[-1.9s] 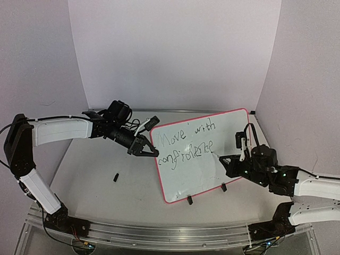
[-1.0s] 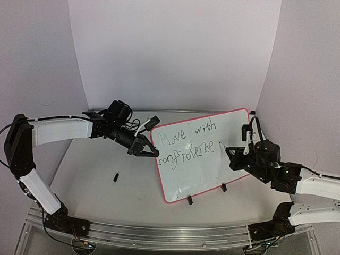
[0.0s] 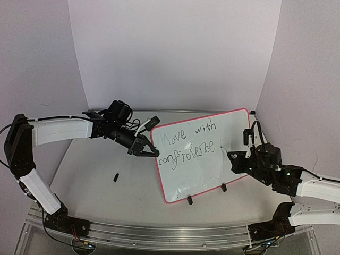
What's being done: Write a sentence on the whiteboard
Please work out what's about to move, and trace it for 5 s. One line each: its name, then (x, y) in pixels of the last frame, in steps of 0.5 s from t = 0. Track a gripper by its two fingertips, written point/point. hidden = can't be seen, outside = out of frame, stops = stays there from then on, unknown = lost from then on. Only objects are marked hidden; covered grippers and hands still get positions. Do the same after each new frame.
white marker: (229, 154) (228, 152) (227, 148) (228, 146) (231, 152) (234, 149) (232, 147) (232, 148) (234, 151) (233, 148) (233, 148)
right gripper: (227, 155)/(229, 152) (226, 152)/(228, 150) (225, 148)/(227, 146) (227, 147)/(229, 144) (229, 153)/(231, 150) (232, 149)/(234, 147) (231, 148)/(233, 145) (230, 148)/(232, 146) (232, 152)/(234, 149) (232, 149)/(234, 146) (232, 148)/(234, 145)

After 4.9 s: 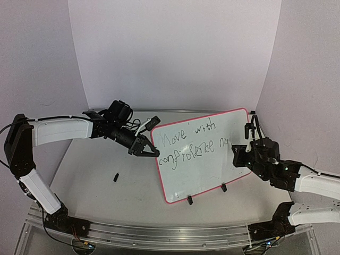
white marker: (233, 148) (234, 147) (234, 147) (235, 148) (236, 147) (237, 147) (237, 148) (239, 147) (244, 143) (244, 147) (242, 149)
right gripper: (232, 148)/(234, 145) (232, 147)/(234, 144) (232, 147)/(234, 145) (233, 148)/(235, 145) (234, 147)/(236, 145) (235, 147)/(237, 144) (236, 148)/(238, 145) (236, 146)/(239, 144) (242, 143)/(244, 140) (242, 147)/(244, 145) (240, 149)/(242, 147)

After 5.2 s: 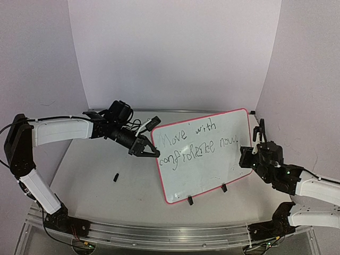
pink-framed whiteboard: (202, 154) (202, 154) (202, 154) (199, 155) (195, 157) stops
white marker: (242, 149) (255, 141) (256, 139) (254, 138) (253, 138) (250, 136) (222, 142) (218, 140) stops
left gripper: (159, 156)/(159, 153) (159, 156)/(159, 153) (158, 156)/(158, 153) (153, 159)/(154, 155) (144, 163)/(145, 158) (128, 156)/(129, 152) (125, 180)/(128, 174) (118, 180)/(121, 175) (116, 180)/(118, 177) (116, 180)/(118, 177) (114, 176)/(116, 173)
right gripper: (240, 149)/(242, 147) (253, 141)/(255, 139) (254, 139)/(256, 136) (251, 139)/(253, 135) (251, 139)/(253, 135) (247, 137)/(249, 134) (220, 143)/(221, 140) (216, 141)/(217, 138) stops

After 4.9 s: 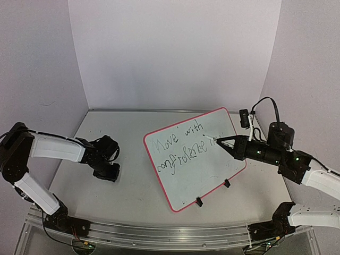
white marker: (218, 140) (218, 134) (201, 139) (189, 146) (182, 155) (181, 156) (180, 157) (176, 164) (173, 168) (171, 171) (170, 174)
black marker cap: hidden (113, 142) (133, 148) (148, 156) (155, 164) (155, 165) (156, 167) (156, 172) (156, 176) (155, 179) (154, 182)
left gripper: (114, 181)/(116, 178) (113, 144)/(114, 141) (133, 150)/(135, 146) (147, 157)/(149, 154) (154, 165)/(156, 162) (155, 166)/(157, 163) (156, 168)/(158, 165) (156, 173)/(158, 170) (158, 175)/(160, 172) (162, 174)/(164, 171) (165, 173)/(167, 171)
right gripper: (216, 142)/(217, 139) (215, 135)/(216, 132) (200, 140)/(200, 136) (188, 147)/(188, 144) (181, 156)/(180, 153) (180, 157)/(179, 154) (179, 159)/(178, 156) (174, 166)/(173, 163) (171, 170)/(169, 168) (169, 173)/(168, 170) (168, 176)/(166, 173)

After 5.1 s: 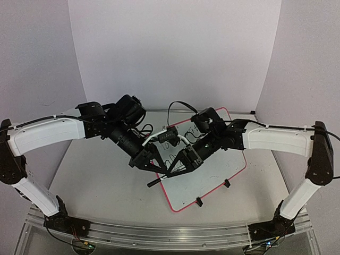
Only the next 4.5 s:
white marker: (169, 174) (171, 168) (172, 162) (173, 159) (174, 157) (161, 136) (119, 117) (119, 146) (125, 158) (135, 161)
black marker cap: (154, 183) (155, 176) (156, 168) (157, 165) (158, 163) (152, 149) hidden hidden (121, 165) (133, 172)
left gripper: (166, 173)/(168, 171) (164, 173)/(164, 165) (161, 174)/(161, 159) (162, 172)/(162, 161) (163, 169)/(164, 165) (149, 153)/(151, 149) (115, 133)/(116, 130) (117, 156)/(118, 153) (121, 161)/(123, 157) (123, 154)/(123, 151)
right gripper: (167, 177)/(166, 174) (169, 171)/(167, 168) (170, 165)/(169, 161) (171, 162)/(170, 158) (172, 160)/(170, 157) (192, 134)/(192, 130) (221, 115)/(221, 112) (233, 118)/(234, 114) (236, 122)/(238, 118) (237, 124)/(240, 119)

